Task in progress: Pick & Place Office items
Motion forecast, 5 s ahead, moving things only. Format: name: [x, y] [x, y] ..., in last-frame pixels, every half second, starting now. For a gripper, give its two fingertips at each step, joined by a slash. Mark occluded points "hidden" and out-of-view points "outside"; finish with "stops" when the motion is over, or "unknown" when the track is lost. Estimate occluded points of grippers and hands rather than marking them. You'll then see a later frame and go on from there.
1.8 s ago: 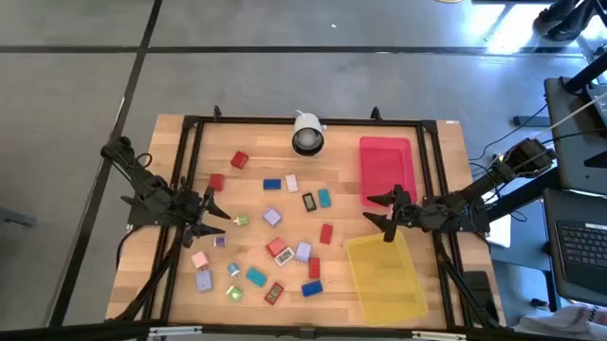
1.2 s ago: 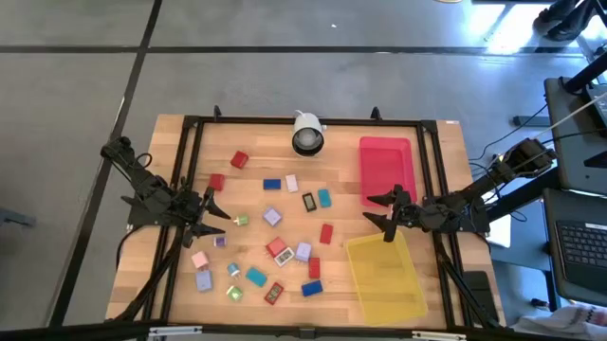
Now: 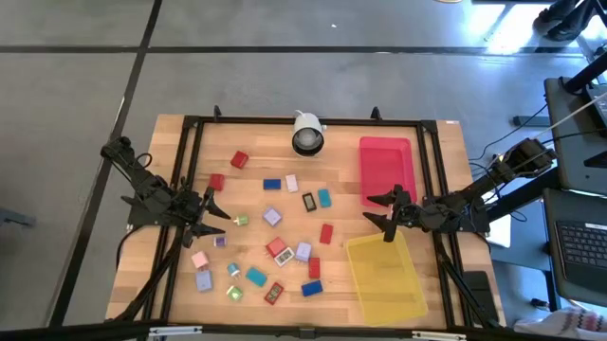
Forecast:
robot's right gripper: [363, 213]/[367, 198] [363, 213]/[367, 198] [362, 205]/[367, 194] [360, 181]/[366, 175] [359, 162]/[370, 152] [355, 153]/[364, 143] [340, 144]/[348, 138] [314, 171]/[330, 166] [311, 184]/[327, 179] [317, 191]/[333, 186] [319, 196]/[335, 190]

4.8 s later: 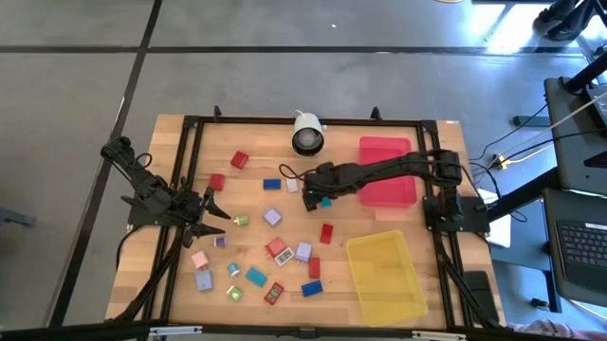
robot's right gripper: [318, 194]/[335, 189] [319, 198]/[335, 192] [320, 203]/[335, 198] [324, 204]/[332, 202] [329, 178]/[338, 175] [384, 144]/[395, 144] [388, 162]/[398, 162] [383, 168]/[393, 169] [373, 171]/[383, 174] [372, 167]/[389, 170] [318, 156]/[333, 154]

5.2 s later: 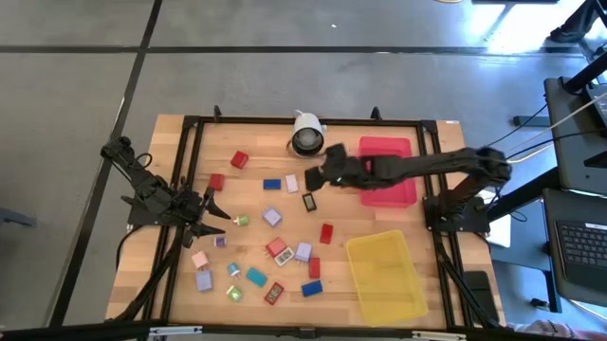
black rectangular stamp: [309, 202] hidden hidden hidden hidden hidden hidden hidden hidden hidden [386, 186]
robot's right gripper: [306, 172]/[321, 168] [297, 203]/[311, 198] [301, 203]/[314, 196] [305, 202]/[314, 196] [306, 200]/[313, 196] [324, 160]/[332, 157] [378, 133]/[389, 131] [390, 162]/[399, 161] [384, 179]/[393, 178] [382, 180]/[392, 180] [379, 180]/[395, 179]

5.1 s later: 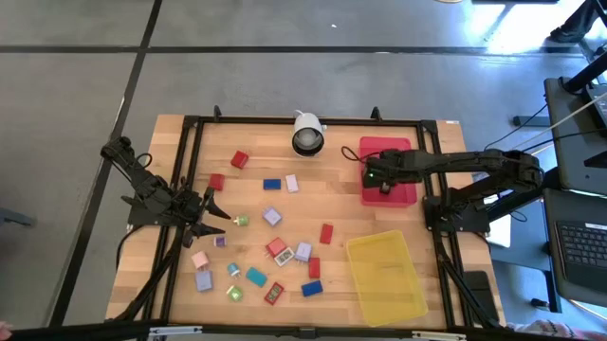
robot's right gripper: [376, 178]/[392, 177] [329, 168]/[340, 168] [316, 210]/[328, 212] [318, 230]/[330, 231] [322, 223]/[334, 222] [322, 232]/[334, 231] [316, 224]/[327, 221] [315, 228]/[325, 221] [323, 246]/[320, 232] [319, 235]/[319, 221] [313, 220]/[314, 205]

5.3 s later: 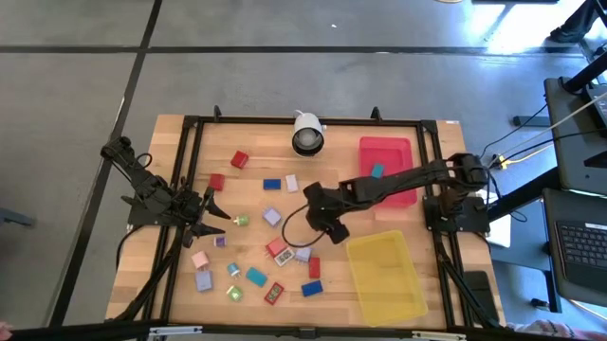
red rectangular stamp: hidden [319, 218] [321, 219] [321, 217] hidden hidden [389, 154] hidden hidden hidden [395, 171]
robot's right gripper: [316, 226]/[309, 213] [320, 223]/[311, 211] [324, 225]/[315, 216] [323, 219]/[319, 211] [337, 174]/[338, 165] [363, 144]/[368, 135] [383, 158]/[391, 153] [388, 169]/[397, 168] [386, 169]/[397, 167] [381, 171]/[395, 169] [355, 154]/[366, 148]

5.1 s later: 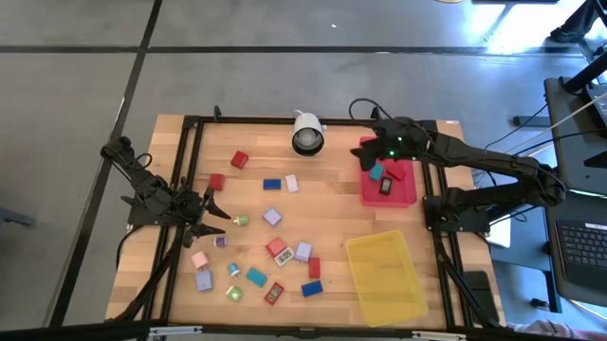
robot's left gripper: [231, 220]/[225, 233] [231, 220]/[225, 233] [231, 220]/[225, 232] [230, 221]/[225, 234] [229, 224]/[223, 237] [228, 226]/[222, 239] [230, 220]/[225, 233] [228, 194]/[224, 206] [223, 183]/[218, 193] [232, 178]/[231, 186] [252, 175]/[254, 187]
robot's right gripper: [350, 151]/[359, 145] [330, 167]/[338, 158] [322, 219]/[323, 206] [326, 238]/[321, 225] [341, 253]/[331, 242] [341, 257]/[331, 245] [325, 220]/[324, 204] [330, 167]/[333, 159] [324, 171]/[328, 164] [319, 175]/[323, 168] [319, 167]/[323, 162]

